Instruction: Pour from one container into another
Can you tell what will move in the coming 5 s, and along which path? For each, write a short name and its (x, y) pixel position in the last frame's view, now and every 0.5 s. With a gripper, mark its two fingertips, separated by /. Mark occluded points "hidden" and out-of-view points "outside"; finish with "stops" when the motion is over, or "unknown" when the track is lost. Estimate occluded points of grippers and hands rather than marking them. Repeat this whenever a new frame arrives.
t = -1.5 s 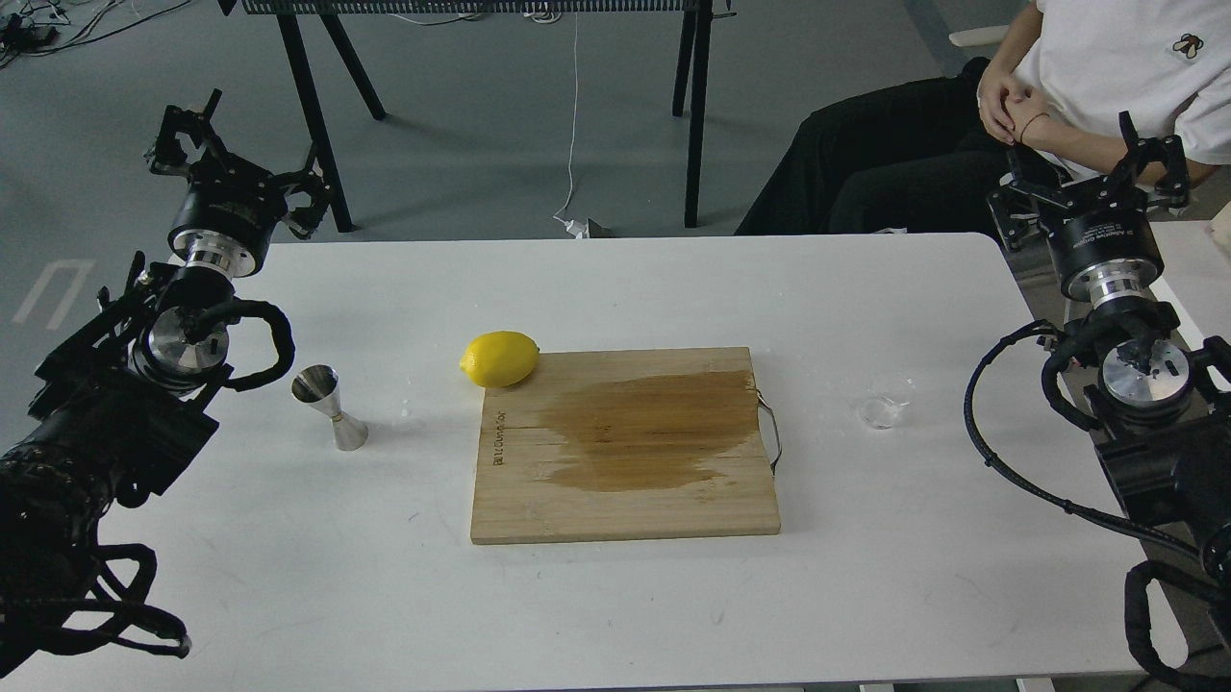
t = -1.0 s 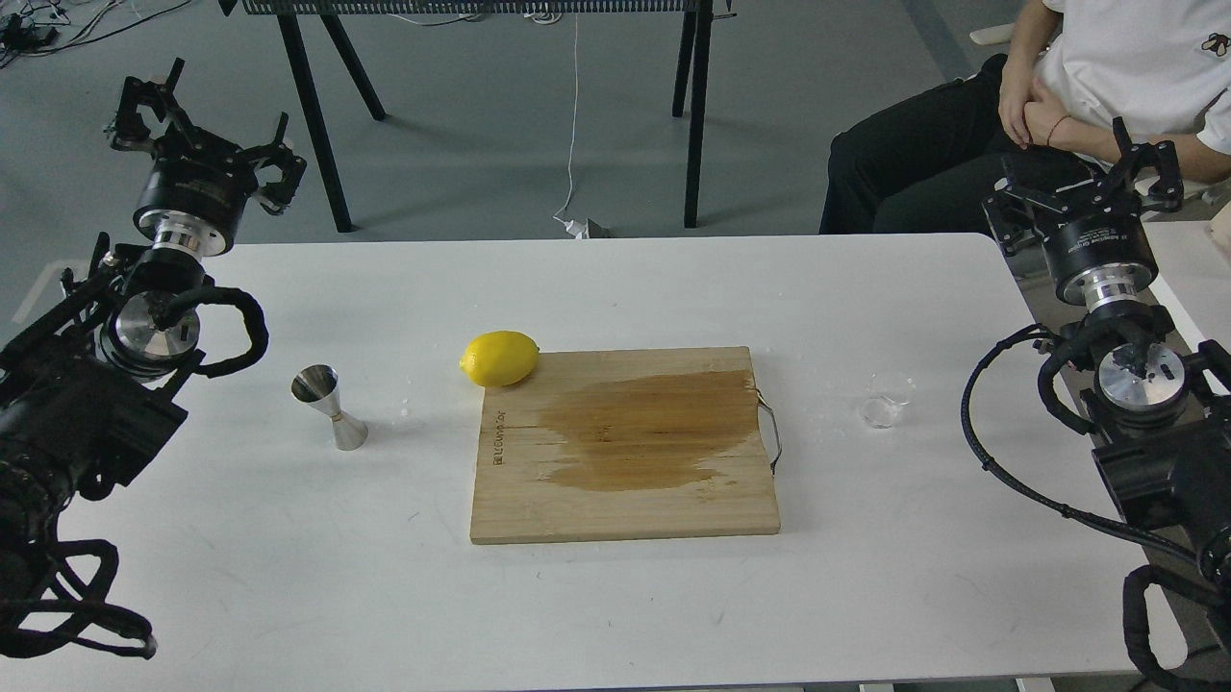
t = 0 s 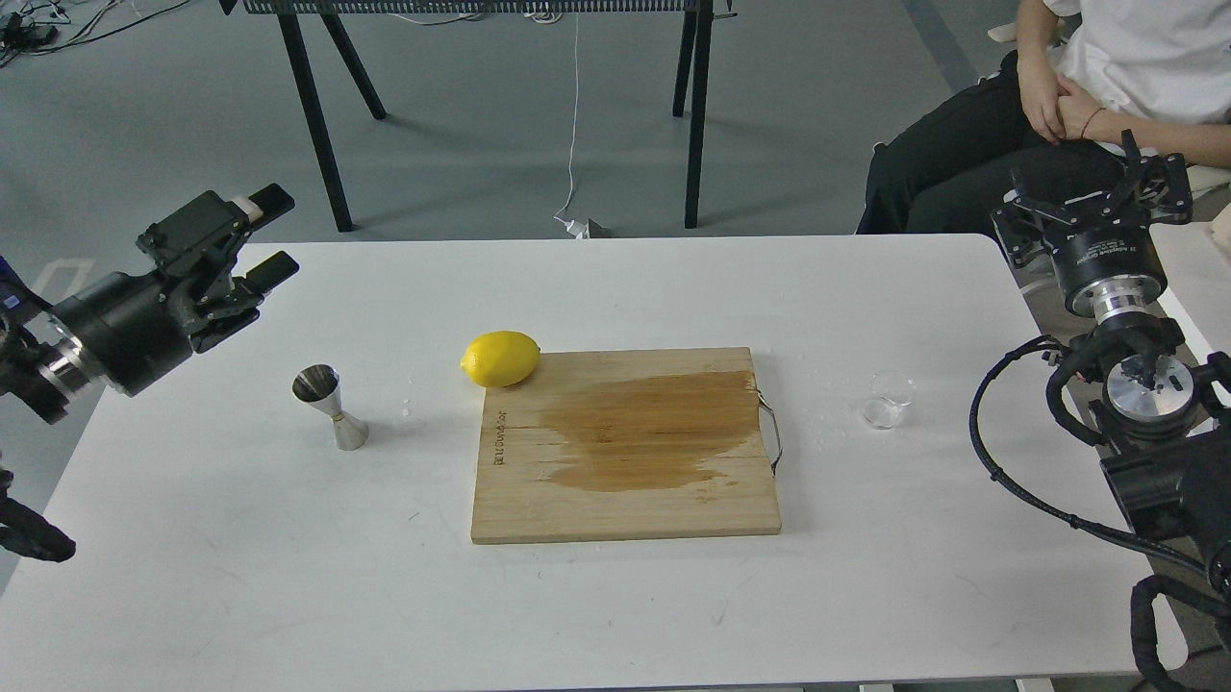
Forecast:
steel jigger: (331, 408) (331, 408) (331, 408) (331, 408) (331, 408) (329, 406) (329, 405) (344, 374) (418, 226) (643, 287) (650, 365)
robot's left gripper: (286, 200)/(290, 258) (263, 344)/(222, 364) (297, 502)/(239, 468) (358, 469)/(305, 440) (353, 433)/(310, 410) (349, 416)/(322, 403) (350, 415)/(332, 407) (352, 399)/(348, 398) (452, 225)/(449, 222) (670, 307)/(668, 304) (660, 379)/(657, 376)
robot's right gripper: (1126, 134)/(1023, 167) (1130, 153)/(1028, 185) (1130, 169)/(1029, 202) (1128, 171)/(1028, 204) (1127, 180)/(1028, 212) (1126, 180)/(1027, 212) (1127, 179)/(1028, 211) (1129, 178)/(1029, 210) (1150, 175)/(1048, 208) (1190, 181)/(1084, 215) (1202, 187)/(1095, 221)

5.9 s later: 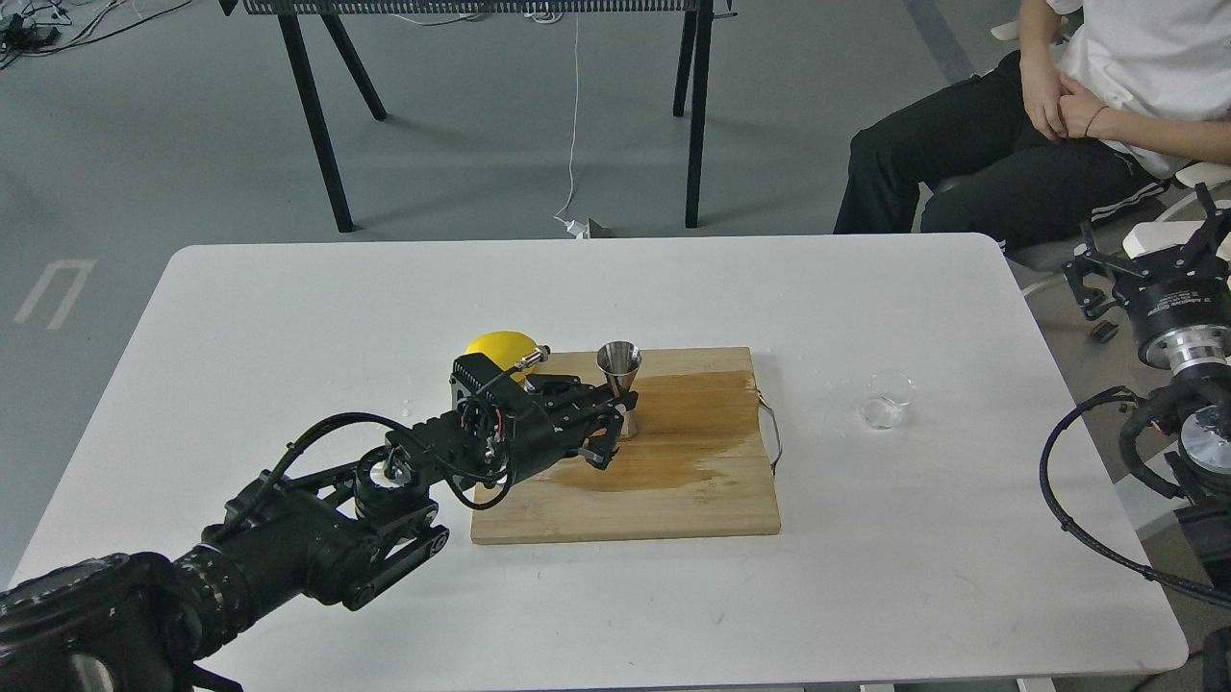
robot's left gripper: (632, 400)/(627, 395) (635, 409)/(623, 398) (642, 418)/(617, 396) (629, 426)/(601, 400) (551, 436)/(520, 404) (495, 310)/(435, 269) (358, 24)/(371, 88) (223, 24)/(316, 91) (227, 31)/(319, 95) (233, 36)/(324, 99) (236, 38)/(327, 102)
robot's right gripper: (1201, 188)/(1094, 222) (1201, 188)/(1094, 222) (1202, 187)/(1095, 221) (1203, 197)/(1097, 231) (1203, 202)/(1097, 235) (1201, 212)/(1097, 245) outside/(1133, 209) (1129, 301)/(1030, 322) (1044, 404)/(961, 414) (1021, 371)/(939, 383) (953, 421)/(879, 430)

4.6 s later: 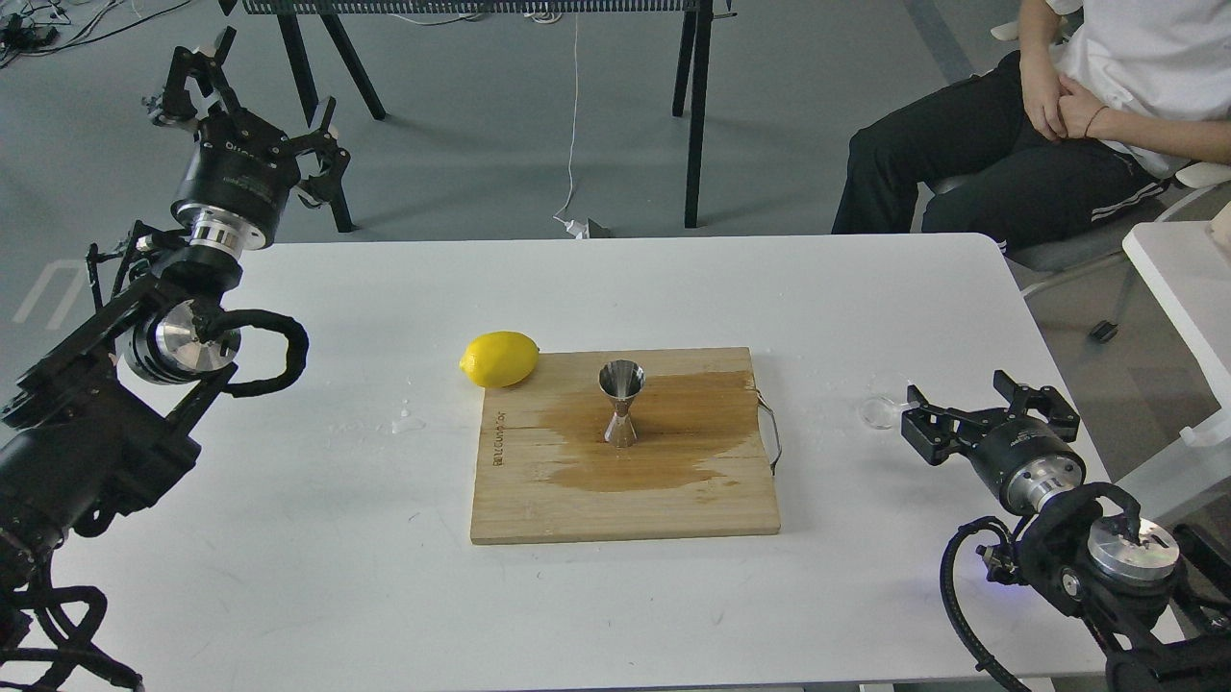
small clear glass cup: (887, 400) (887, 400) (887, 400) (887, 400) (887, 400) (889, 398) (885, 386) (874, 355) (837, 323) (739, 309) (683, 310)
robot's right gripper: (1005, 373)/(924, 386) (947, 424)/(874, 433) (935, 403)/(870, 412) (926, 403)/(862, 411) (922, 393)/(862, 402) (909, 397)/(865, 403) (903, 390)/(872, 396) (875, 355)/(851, 361) (840, 317)/(816, 330) (737, 294)/(716, 312) (692, 289)/(675, 311)

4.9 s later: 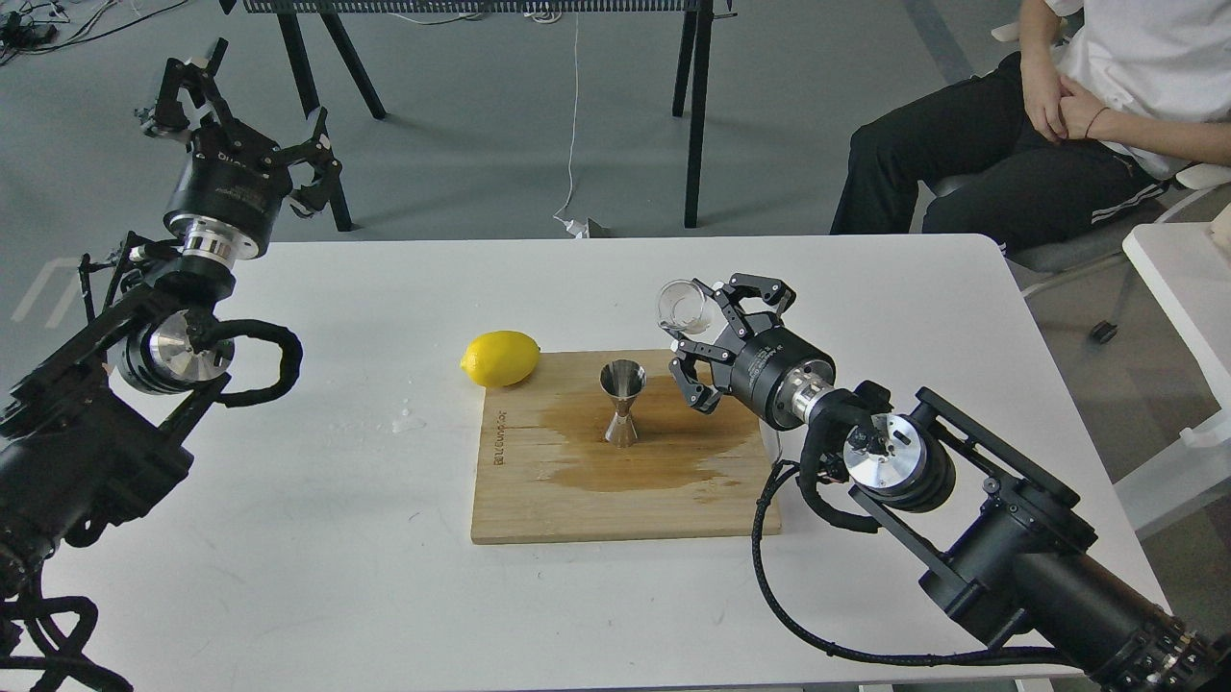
small clear glass cup: (685, 309) (664, 316) (644, 322) (646, 322) (646, 323) (641, 315) (633, 329) stops
robot's right gripper: (691, 290)/(674, 312) (656, 293)/(641, 316) (640, 301)/(628, 325) (650, 299)/(639, 324) (651, 299)/(642, 325) (645, 287)/(639, 313) (637, 297)/(633, 322) (634, 303)/(633, 328) stops

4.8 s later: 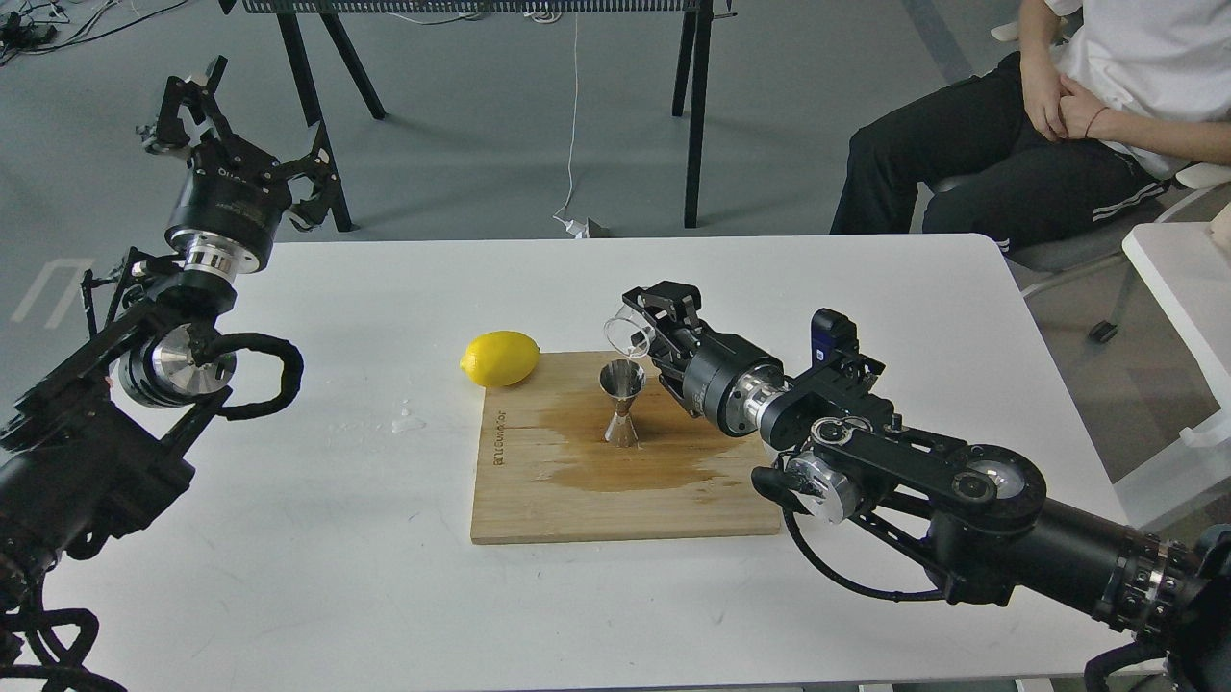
small clear glass cup: (633, 331) (634, 338) (637, 339) (640, 332) (631, 324) (619, 319) (634, 309) (681, 280) (803, 314) (877, 359) (882, 393)
robot's right gripper: (632, 299)/(637, 322) (624, 306)/(631, 327) (634, 308)/(643, 327) (633, 308)/(643, 326) (622, 300)/(633, 317) (604, 305)/(616, 321) (604, 300)/(618, 313) (687, 247)/(688, 271) (819, 279)/(800, 302) (895, 355)/(872, 363) (887, 395)/(863, 400)

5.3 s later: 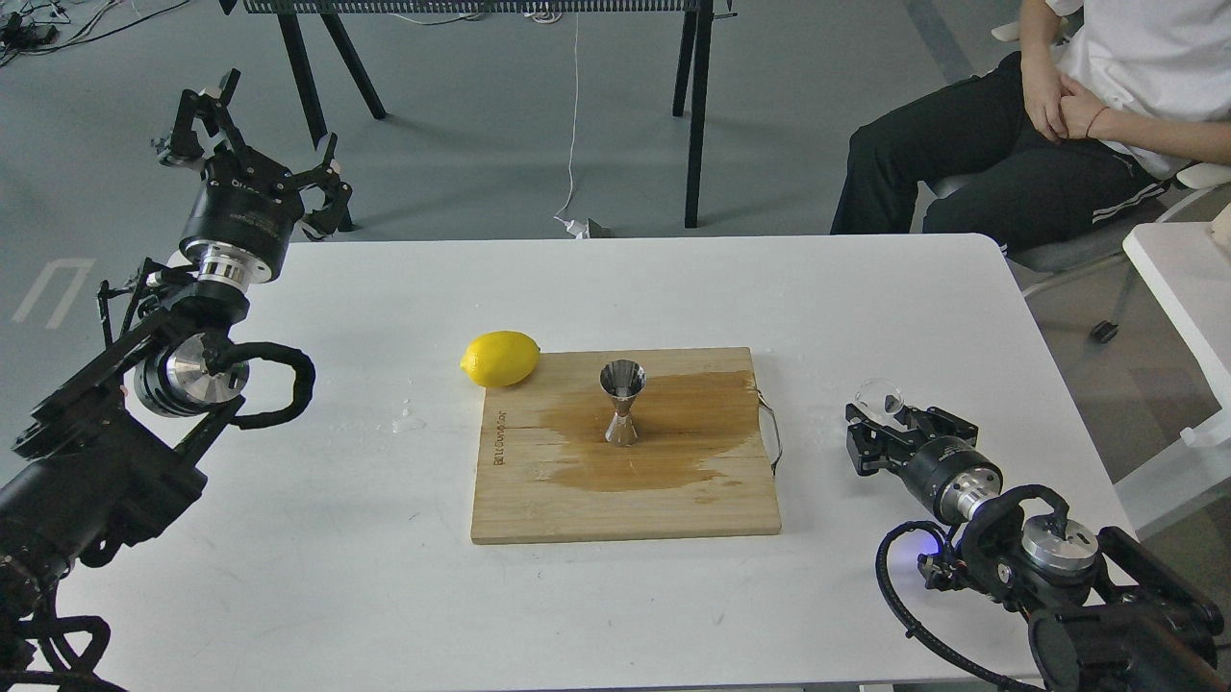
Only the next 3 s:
robot's right gripper: (886, 401)/(857, 407) (892, 400)/(847, 410) (882, 399)/(859, 404) (902, 401)/(850, 412) (919, 405)/(851, 420) (984, 307)/(904, 332) (1030, 112)/(934, 160)

